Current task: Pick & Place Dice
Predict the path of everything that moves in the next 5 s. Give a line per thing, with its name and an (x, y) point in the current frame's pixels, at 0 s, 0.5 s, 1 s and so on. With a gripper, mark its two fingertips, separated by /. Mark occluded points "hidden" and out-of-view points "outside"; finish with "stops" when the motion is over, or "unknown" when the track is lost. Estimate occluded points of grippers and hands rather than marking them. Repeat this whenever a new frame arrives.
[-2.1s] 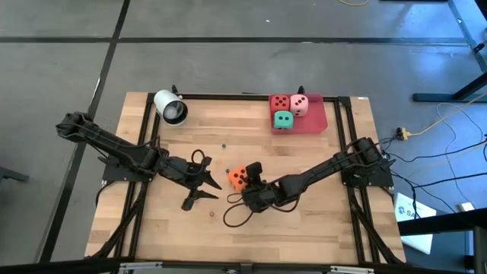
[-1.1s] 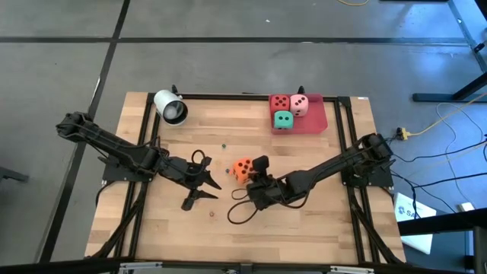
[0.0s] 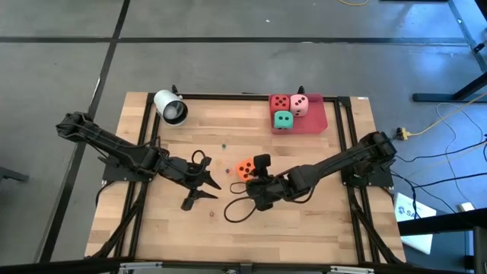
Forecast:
robot's right gripper: (249, 182)/(249, 173) (252, 188)/(248, 170) (251, 188)/(247, 172) (251, 180)/(248, 165) (252, 178)/(249, 163) (253, 176)/(251, 167) (253, 175)/(251, 166) (254, 173)/(252, 166) (254, 168)/(253, 166) stops

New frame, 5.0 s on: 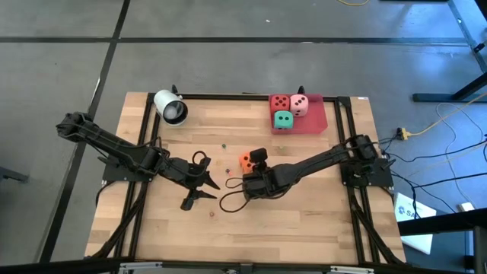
robot's left gripper: (221, 184)/(219, 191) (222, 184)/(219, 191) (222, 174)/(221, 182) (224, 165)/(224, 173) (235, 155)/(235, 162) (238, 149)/(239, 156) stops
robot's right gripper: (255, 166)/(255, 166) (256, 164)/(256, 164) (258, 170)/(260, 157) (269, 174)/(274, 157) (272, 177)/(278, 162) (270, 171)/(275, 156) (265, 169)/(269, 154) (254, 171)/(256, 156) (251, 171)/(253, 157) (250, 170)/(251, 160) (250, 169)/(251, 161)

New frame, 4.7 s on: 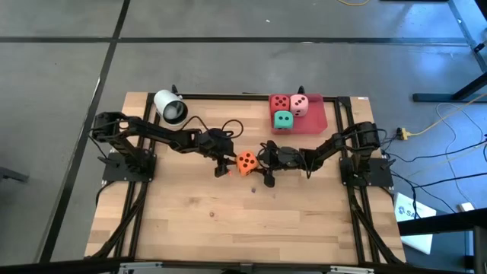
robot's right gripper: (250, 169)/(251, 160) (250, 169)/(251, 161) (250, 168)/(250, 160) (250, 163)/(251, 156) (252, 161)/(253, 155) (254, 160)/(255, 156) (255, 159)/(255, 157) (256, 161)/(256, 160) (257, 164)/(257, 163) (257, 168)/(258, 162) (257, 171)/(258, 160)

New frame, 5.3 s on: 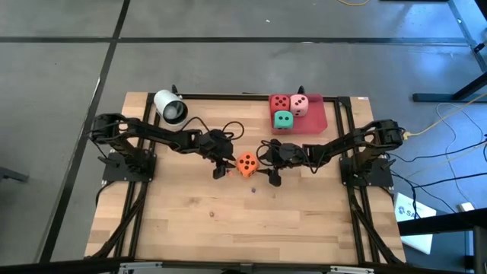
robot's right gripper: (257, 170)/(258, 159) (253, 172)/(254, 161) (251, 174)/(251, 163) (252, 177)/(251, 165) (252, 177)/(251, 166) (251, 174)/(250, 168) (250, 172)/(250, 165) (249, 160)/(249, 156) (250, 156)/(250, 156) (251, 157)/(251, 157) (255, 159)/(255, 159)

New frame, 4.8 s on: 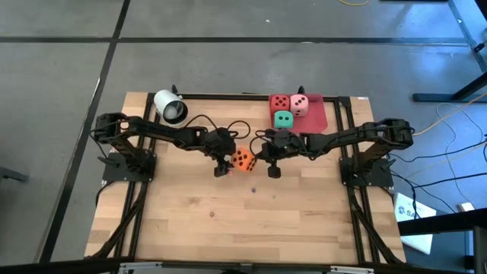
large orange die: (243, 160) (245, 161) (245, 164) (249, 162) (257, 151) (265, 140) (273, 128) (238, 106) (231, 160) (243, 176) (250, 184)
robot's left gripper: (235, 152)/(236, 163) (238, 153)/(238, 164) (238, 155)/(238, 166) (242, 158)/(241, 166) (245, 150)/(244, 157) (265, 137)/(263, 144) (267, 128)/(266, 133) (286, 111)/(285, 116) (265, 121)/(264, 126) (245, 133)/(245, 139) (232, 131)/(232, 137)
robot's right gripper: (255, 158)/(255, 158) (257, 160)/(257, 160) (257, 164)/(257, 164) (257, 165)/(257, 165) (262, 154)/(262, 154) (268, 135)/(268, 135) (284, 128)/(284, 128) (289, 129)/(289, 129) (284, 127)/(284, 126) (277, 137)/(279, 126) (270, 140)/(271, 126)

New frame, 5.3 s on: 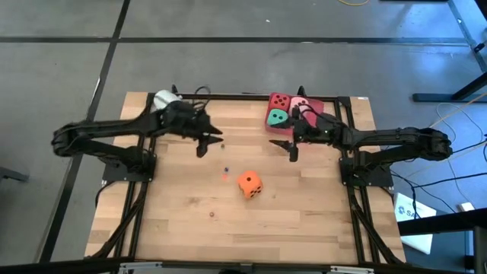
large orange die: (250, 184) (250, 184) (250, 184) (242, 184) (234, 184) (231, 184) (237, 184) (243, 184) (246, 185) (250, 185) (253, 186)
robot's left gripper: (223, 137)/(224, 143) (223, 155)/(222, 161) (229, 175)/(228, 180) (229, 185)/(229, 189) (228, 185)/(228, 190) (221, 180)/(220, 185) (219, 186)/(219, 190) (234, 183)/(234, 187) (241, 187)/(241, 190) (239, 189)/(239, 191) (235, 182)/(234, 185)
robot's right gripper: (269, 141)/(270, 127) (260, 165)/(258, 151) (254, 198)/(250, 184) (246, 212)/(245, 210) (245, 205)/(244, 205) (243, 205)/(243, 205) (242, 197)/(242, 197) (247, 189)/(247, 189) (249, 194)/(248, 190) (253, 200)/(249, 181) (250, 196)/(247, 181)

